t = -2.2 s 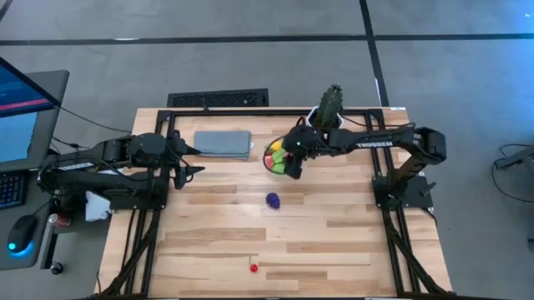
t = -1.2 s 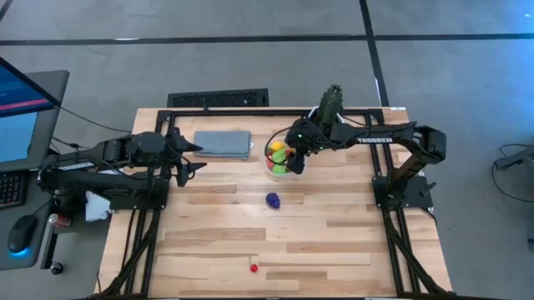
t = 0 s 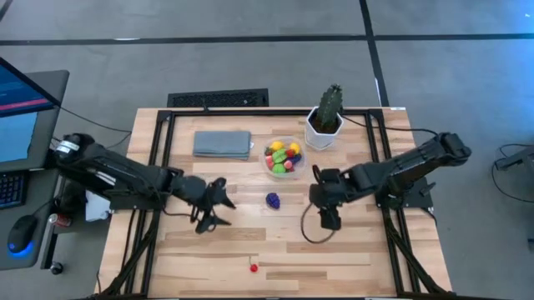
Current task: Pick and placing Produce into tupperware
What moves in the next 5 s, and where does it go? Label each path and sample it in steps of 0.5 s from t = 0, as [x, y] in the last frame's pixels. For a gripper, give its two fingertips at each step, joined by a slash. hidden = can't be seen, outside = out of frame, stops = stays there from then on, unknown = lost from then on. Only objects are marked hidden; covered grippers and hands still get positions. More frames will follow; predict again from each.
robot's left gripper: [236, 208]/[232, 223] [245, 225]/[239, 240] [248, 227]/[243, 242] [247, 230]/[240, 245] [264, 252]/[255, 267] [267, 263]/[258, 277] [260, 264]/[252, 276] [258, 265]/[254, 271] [268, 249]/[265, 255] [283, 225]/[281, 231] [288, 185]/[287, 191]
robot's right gripper: [318, 213]/[319, 199] [320, 224]/[322, 211] [312, 208]/[313, 197] [308, 197]/[306, 187] [310, 182]/[307, 174] [313, 185]/[309, 177] stops

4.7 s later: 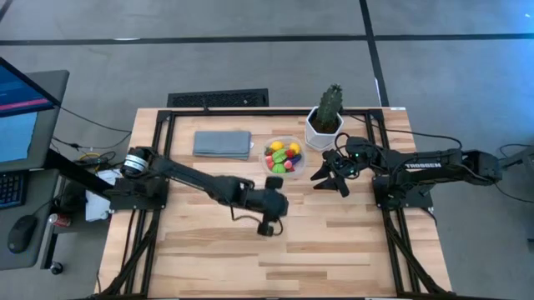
robot's left gripper: [287, 208]/[286, 215] [287, 175]/[287, 181] [284, 152]/[284, 158] [285, 146]/[285, 151] [288, 141]/[289, 146] [289, 143]/[290, 148] [288, 140]/[291, 149] [280, 158]/[280, 168] [261, 190]/[257, 200] [258, 195]/[254, 205] [272, 191]/[265, 200]

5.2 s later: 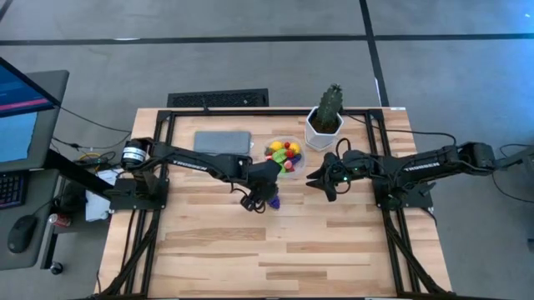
purple grape bunch: [273, 201] [273, 201] [273, 201] [273, 201] [273, 201] [273, 201] [273, 201] hidden hidden hidden [284, 148]
robot's left gripper: [276, 187]/[269, 196] [278, 185]/[269, 200] [279, 188]/[268, 202] [279, 190]/[268, 204] [279, 195]/[267, 208] [278, 196]/[267, 209] [276, 198]/[269, 206] [281, 190]/[276, 200] [289, 160]/[286, 171] [283, 143]/[281, 153] [283, 140]/[282, 150]

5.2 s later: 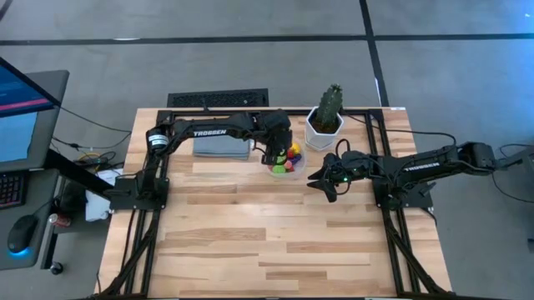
robot's left gripper: [284, 139]/[282, 150] [286, 136]/[285, 146] [285, 140]/[284, 150] [285, 140]/[284, 151] [283, 141]/[282, 154] [289, 132]/[289, 145] [282, 125]/[283, 139] [281, 128]/[279, 144] [274, 122]/[268, 140] [251, 121]/[251, 140] [238, 138]/[241, 150]
robot's right gripper: [307, 185]/[309, 178] [307, 183]/[309, 176] [307, 183]/[309, 176] [308, 183]/[309, 176] [307, 182]/[309, 175] [307, 181]/[309, 174] [307, 181]/[309, 175] [305, 173]/[308, 167] [303, 170]/[304, 163] [303, 169]/[303, 161] [306, 155]/[306, 146]

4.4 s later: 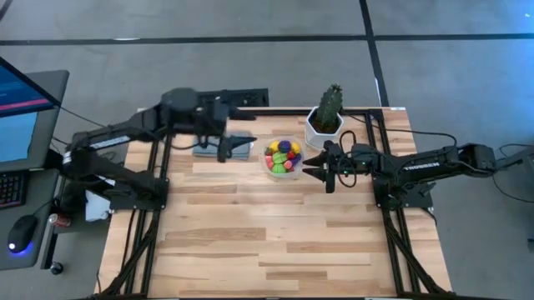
robot's left gripper: [257, 118]/[257, 137] [237, 133]/[240, 146] [226, 135]/[230, 149] [205, 137]/[209, 152] [204, 140]/[208, 154] [203, 143]/[207, 158] [193, 146]/[197, 161] [198, 158]/[199, 175] [196, 156]/[197, 171] [207, 157]/[207, 172] [195, 150]/[195, 166]
robot's right gripper: [303, 170]/[303, 162] [305, 157]/[305, 148] [309, 166]/[305, 157] [332, 154]/[329, 144] [339, 153]/[338, 143] [338, 163]/[338, 153] [348, 169]/[346, 158] stops

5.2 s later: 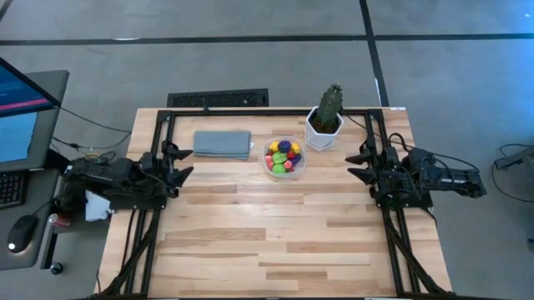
robot's left gripper: [193, 151]/[193, 167] [195, 151]/[195, 167] [196, 152]/[197, 167] [198, 154]/[198, 170] [198, 153]/[199, 169] [199, 153]/[200, 168] [207, 162]/[207, 176] [209, 169]/[209, 184] [212, 178]/[209, 194] stops
robot's right gripper: [347, 169]/[345, 159] [348, 168]/[346, 158] [348, 174]/[345, 164] [348, 183]/[344, 174] [344, 177]/[341, 168] [338, 177]/[336, 167] [334, 178]/[333, 170] [332, 180]/[331, 172] [330, 182]/[329, 174] [337, 192]/[334, 182] [337, 191]/[333, 182]

